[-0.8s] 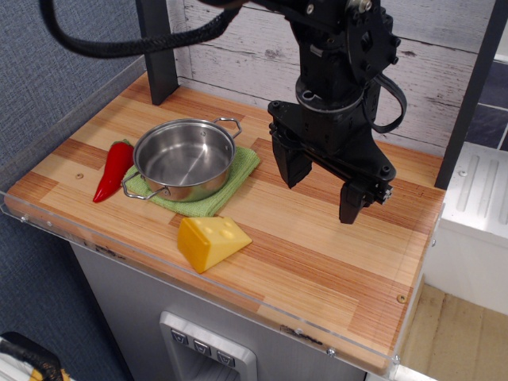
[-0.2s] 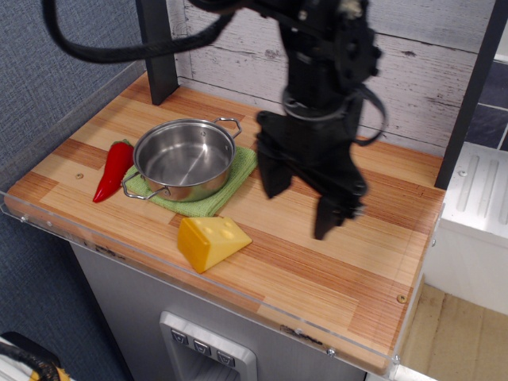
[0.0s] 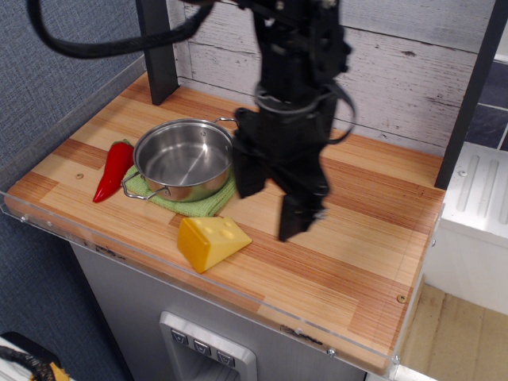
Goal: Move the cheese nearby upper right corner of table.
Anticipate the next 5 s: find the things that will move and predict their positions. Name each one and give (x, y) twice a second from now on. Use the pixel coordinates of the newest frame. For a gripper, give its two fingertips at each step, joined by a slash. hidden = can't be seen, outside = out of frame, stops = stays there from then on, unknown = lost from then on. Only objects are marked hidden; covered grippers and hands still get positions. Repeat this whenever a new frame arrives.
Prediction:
yellow cheese wedge: (211, 242) (211, 242) (211, 242) (211, 242) (212, 242) (213, 243) (235, 241) (281, 225) (328, 210) (357, 193) (362, 189)
black robot gripper: (245, 196)/(285, 240) (196, 209)/(234, 253) (166, 220)/(202, 262) (165, 225)/(199, 267) (167, 231)/(199, 269) (172, 237)/(201, 272) (195, 234)/(227, 271) (245, 223)/(282, 255) (295, 212)/(337, 240) (325, 197)/(370, 222) (332, 192)/(376, 215)

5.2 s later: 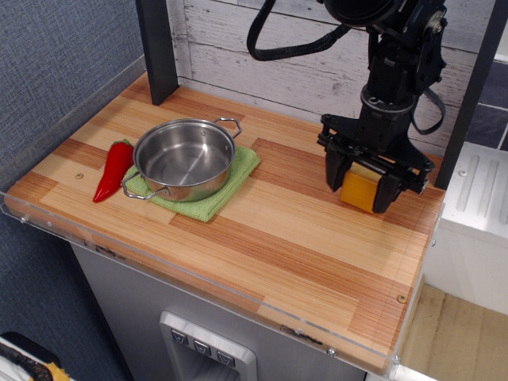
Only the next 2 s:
black robot gripper: (334, 190)/(379, 212) (335, 188)/(384, 212) (315, 171)/(366, 197) (265, 132)/(315, 158) (215, 94)/(264, 119)

